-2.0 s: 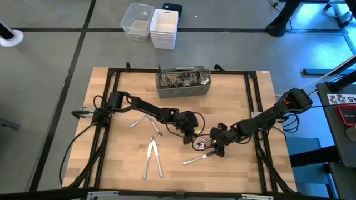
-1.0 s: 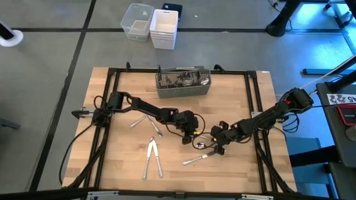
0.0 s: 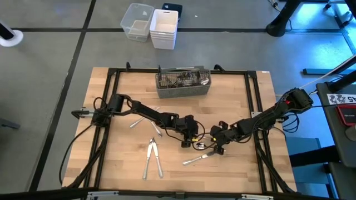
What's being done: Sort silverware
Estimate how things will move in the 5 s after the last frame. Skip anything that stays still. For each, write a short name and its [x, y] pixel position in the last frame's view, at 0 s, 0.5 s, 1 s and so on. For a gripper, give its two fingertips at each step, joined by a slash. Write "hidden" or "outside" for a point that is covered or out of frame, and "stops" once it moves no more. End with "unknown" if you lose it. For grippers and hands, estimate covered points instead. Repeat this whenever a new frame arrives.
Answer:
slim silver utensil: [200, 136] [199, 136] [196, 134] [184, 123] [170, 105] [166, 99] [161, 94] [159, 93] [157, 92] [155, 90] [155, 85]
robot's left gripper: [196, 134]/[195, 136] [195, 135]/[195, 136] [195, 136]/[195, 136] [186, 123]/[186, 123] [162, 81]/[162, 81] [149, 69]/[149, 69] [152, 71]/[152, 71] [154, 74]/[154, 74] [150, 88]/[150, 88] [149, 85]/[149, 86] [156, 86]/[156, 86]
robot's right gripper: [212, 140]/[213, 140] [212, 140]/[213, 139] [211, 140]/[211, 137] [213, 128]/[214, 125] [217, 122]/[217, 119] stops

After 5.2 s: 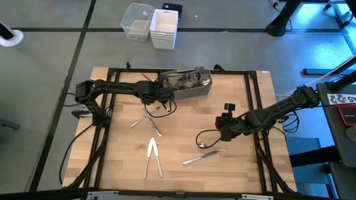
robot's left gripper: [157, 85]/[157, 86] [162, 84]/[160, 88] [160, 81]/[159, 85] [142, 82]/[146, 85] [140, 78]/[145, 78] [143, 74]/[148, 74] [149, 72]/[152, 73] [151, 71]/[151, 71] [152, 74]/[152, 74] [147, 77]/[152, 78] [148, 76]/[153, 76]

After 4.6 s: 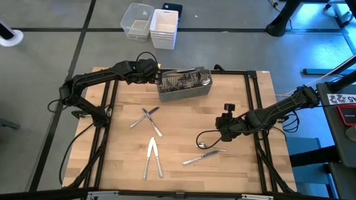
slim silver utensil: [161, 84] [162, 85] [163, 84] [164, 83] [167, 84] stops
robot's left gripper: [147, 77]/[152, 77] [149, 77]/[154, 77] [152, 75]/[157, 75] [150, 70]/[153, 70] [157, 66]/[157, 66] [159, 77]/[160, 78] [153, 111]/[153, 111] [142, 144]/[142, 144] [145, 157]/[145, 157] [144, 160]/[147, 162] [146, 160]/[150, 162]
robot's right gripper: [218, 122]/[218, 118] [218, 122]/[218, 118] [218, 122]/[218, 118] [218, 122]/[218, 118] [218, 122]/[218, 118] [218, 122]/[218, 118] [216, 122]/[216, 119] [213, 125]/[213, 121] [212, 129]/[212, 125] stops

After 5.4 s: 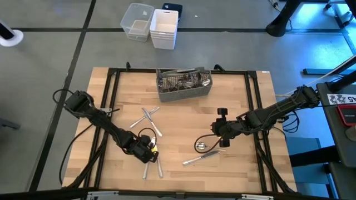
silver table knife: [149, 159] [150, 152] [153, 144] [159, 132] [161, 131] stops
silver table knife: [152, 122] [153, 121] [155, 119] [156, 115] stops
robot's left gripper: [148, 156]/[151, 157] [149, 148]/[151, 149] [153, 137]/[154, 137] [164, 125]/[164, 126] [167, 124]/[168, 125] [152, 132]/[153, 133] [150, 136]/[152, 138] [157, 132]/[159, 137] [159, 126]/[161, 131] [158, 127]/[161, 131] [159, 131]/[159, 132]
robot's right gripper: [211, 129]/[211, 126] [211, 129]/[211, 126] [210, 129]/[210, 126] [206, 132]/[205, 128] [191, 135]/[190, 133] [176, 127]/[175, 124] [175, 125]/[174, 122] [174, 125]/[173, 122] [174, 125]/[174, 123] [177, 126]/[176, 123] [188, 122]/[187, 119]

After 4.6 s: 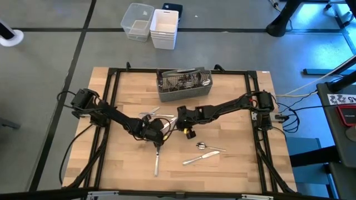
silver table knife: [161, 131] [163, 130] [163, 130] [164, 129] [167, 122] [171, 101] [166, 69] [167, 73] [168, 78] [167, 80] [167, 82]
robot's left gripper: [158, 127]/[160, 131] [159, 131]/[159, 132] [161, 131]/[161, 132] [163, 130]/[163, 131] [165, 125]/[165, 126] [169, 104]/[170, 105] [165, 74]/[166, 74] [169, 74]/[170, 74] [169, 79]/[171, 80] [168, 80]/[172, 82] [165, 82]/[168, 85]
robot's right gripper: [179, 126]/[178, 123] [190, 120]/[189, 117] [192, 123]/[191, 120] [192, 123]/[191, 120] [199, 120]/[198, 118] [207, 108]/[207, 105] [214, 107]/[213, 104] [213, 107]/[213, 104] [213, 107]/[213, 104] [213, 107]/[213, 104] [213, 112]/[213, 109]

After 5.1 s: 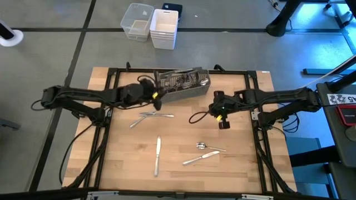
silver table knife: [156, 115] [156, 115] [156, 115] [157, 115] [157, 115] [158, 115] [159, 115] [159, 115] [160, 114] [156, 109] [151, 93]
robot's left gripper: [164, 88]/[167, 91] [160, 109]/[162, 113] [160, 111]/[161, 116] [156, 112]/[157, 116] [155, 114]/[156, 117] [156, 116]/[156, 117] [158, 117]/[158, 117] [157, 116]/[157, 117] [158, 116]/[158, 116] [154, 105]/[154, 105] [147, 78]/[147, 78]
robot's right gripper: [211, 114]/[211, 111] [208, 121]/[208, 118] stops

